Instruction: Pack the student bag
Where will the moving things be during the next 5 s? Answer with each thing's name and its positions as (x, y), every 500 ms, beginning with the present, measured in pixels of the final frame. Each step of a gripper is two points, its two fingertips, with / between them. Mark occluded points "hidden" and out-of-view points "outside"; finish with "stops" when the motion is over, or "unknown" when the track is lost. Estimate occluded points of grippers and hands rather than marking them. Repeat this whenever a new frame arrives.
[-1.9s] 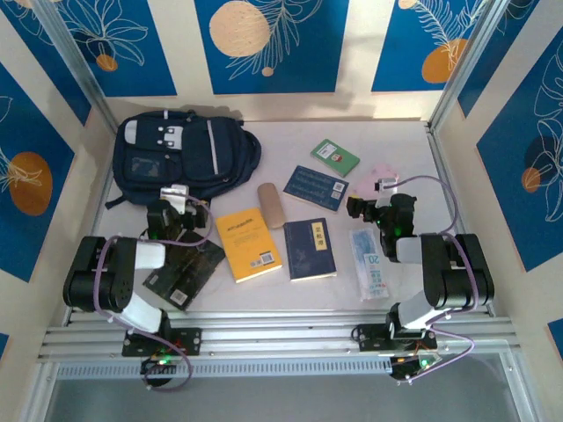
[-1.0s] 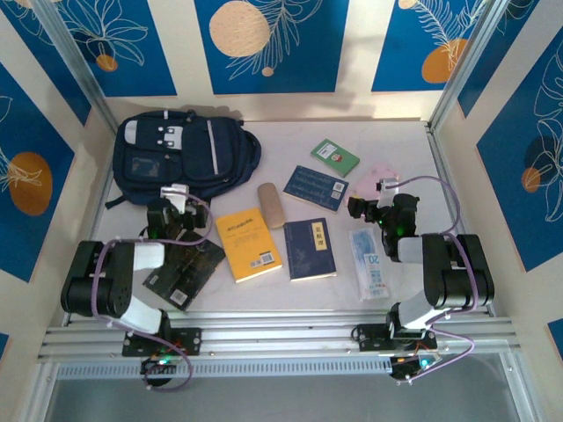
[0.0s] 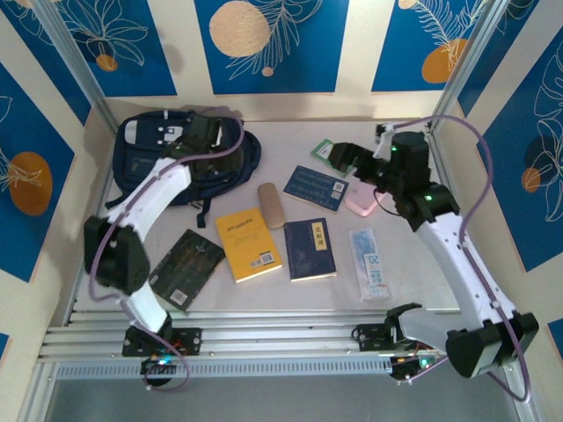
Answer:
navy backpack: (185, 158) (185, 158) (185, 158) (188, 158) (199, 147) (221, 170) (224, 172) (228, 175) stops
robot's left gripper: (202, 157)/(234, 157) (205, 160)/(225, 151) (222, 149)/(230, 145) (223, 139)/(223, 139) (210, 114)/(210, 114) (234, 134)/(234, 134) (245, 142)/(245, 142) (247, 142)/(247, 142) stops
robot's right gripper: (333, 151)/(360, 160) (299, 183)/(318, 184) (293, 189)/(307, 191) (286, 192)/(299, 193) (279, 205)/(288, 204) (251, 232)/(258, 220) (232, 237)/(238, 222) (234, 233)/(241, 222) (235, 230)/(242, 222) (232, 229)/(237, 223) (233, 227)/(234, 227)

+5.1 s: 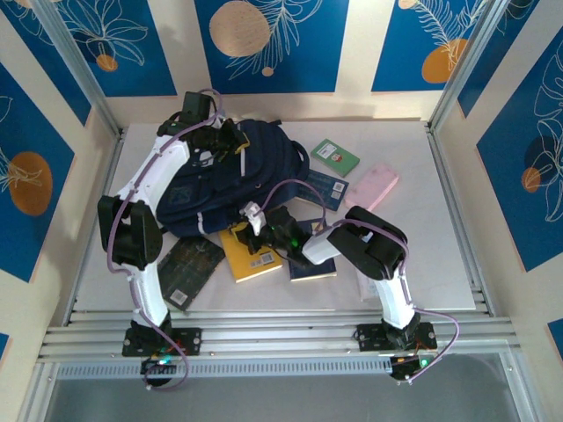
navy backpack: (230, 178) (232, 179) (233, 179) (236, 179) (239, 179) (242, 178) (246, 170) (252, 167) (247, 164) stops
robot's left gripper: (249, 145)/(249, 145) (250, 148)/(250, 148) (249, 148)/(249, 148) (250, 147)/(250, 147) (251, 146)/(251, 146) (256, 145)/(256, 145) (263, 137)/(263, 137) (264, 136)/(273, 135) (209, 186)/(218, 175) (216, 203)/(220, 189) (219, 202)/(222, 190)
robot's right gripper: (235, 228)/(235, 228) (245, 226)/(245, 226) (260, 217)/(260, 217) (280, 202)/(280, 202) (289, 195)/(289, 195) (305, 176)/(306, 176) (293, 195)/(293, 195) (255, 218)/(255, 218) (247, 216)/(247, 216) (243, 215)/(243, 215) (242, 216)/(242, 216)

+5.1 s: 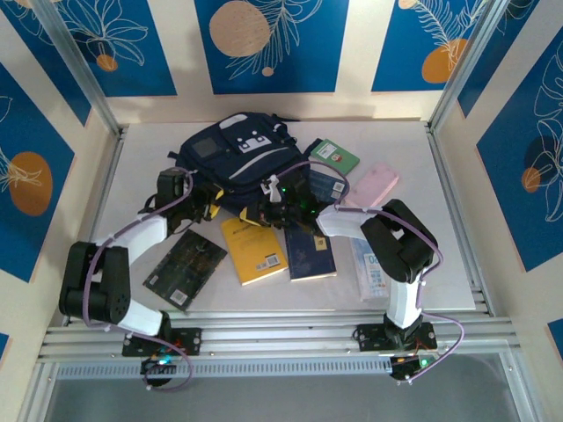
robot's right gripper: (242, 216)/(242, 216) (242, 217)/(242, 217) (240, 218)/(240, 218) (249, 214)/(249, 214) (269, 208)/(269, 208) (295, 195)/(295, 195) (250, 196)/(264, 196) (256, 223)/(271, 215) (256, 219)/(266, 212) (265, 213)/(266, 213) (274, 207)/(274, 207)

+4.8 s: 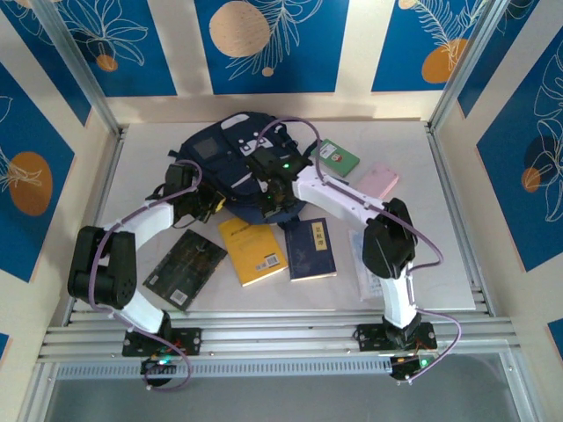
robot's right gripper: (271, 208)/(271, 207) (268, 210)/(275, 208) (251, 204)/(264, 200) (255, 208)/(268, 204) (259, 208)/(268, 204) (264, 204)/(271, 201) (270, 204)/(278, 200) (274, 212)/(282, 212) (273, 212)/(274, 212) (285, 205)/(286, 205) (301, 191)/(302, 191)

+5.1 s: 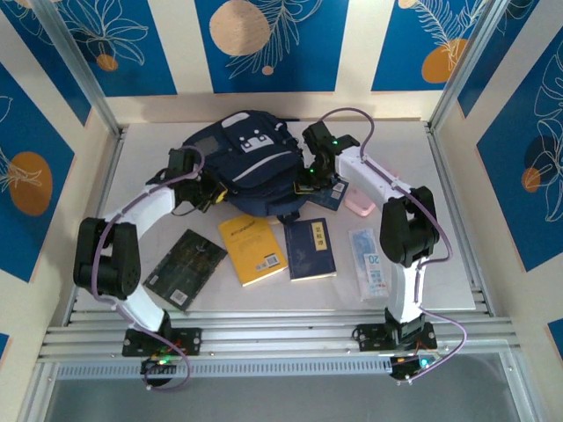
navy backpack: (245, 162) (250, 156) (257, 177) (256, 182) (255, 182) (256, 182) (256, 182) (254, 181) (246, 175) (238, 170) (220, 170)
robot's left gripper: (224, 193)/(224, 193) (216, 169)/(223, 161) (194, 200)/(208, 183) (202, 238)/(212, 220) (212, 231)/(216, 223) (213, 227)/(213, 227) (213, 226)/(214, 226) (213, 225)/(214, 225) (215, 221)/(215, 220) (213, 205)/(214, 204) (218, 211)/(219, 210)
robot's right gripper: (299, 191)/(300, 191) (279, 187)/(279, 187) (244, 222)/(245, 222) (234, 229)/(235, 229) (236, 233)/(237, 233) (253, 235)/(254, 234) (280, 228)/(281, 228) (310, 209)/(310, 209) (310, 190)/(311, 190) (287, 165)/(290, 166) (261, 154)/(271, 157)

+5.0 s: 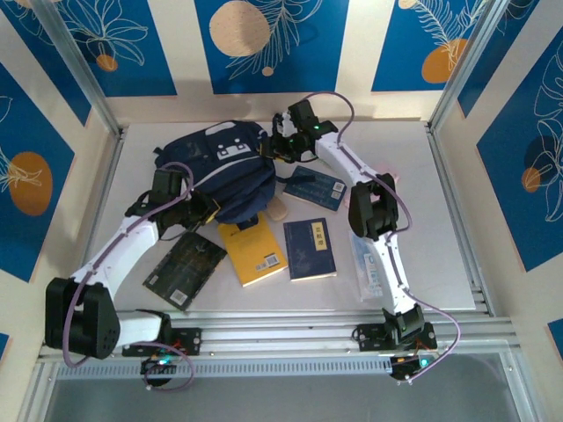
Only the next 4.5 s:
navy backpack: (220, 170) (225, 170) (230, 171) stops
navy notebook with yellow label: (310, 249) (310, 249) (310, 249) (310, 249) (308, 249) (304, 250) (304, 249) (314, 243) (318, 240) (321, 238)
robot's left gripper: (218, 211)/(219, 209) (235, 217)/(241, 212) (243, 209)/(259, 204) (273, 241)/(288, 239) (282, 250)/(295, 248) (285, 250)/(296, 248) (284, 250)/(296, 248) (271, 242)/(287, 239) (281, 247)/(296, 238) (297, 237)/(306, 225)
robot's right gripper: (261, 154)/(271, 157) (276, 160)/(298, 161) (299, 184)/(319, 188) (318, 228)/(336, 237) (315, 237)/(330, 248) (311, 235)/(320, 243) (312, 243)/(315, 246) (321, 237)/(321, 237) (323, 231)/(323, 231) (323, 224)/(323, 224)

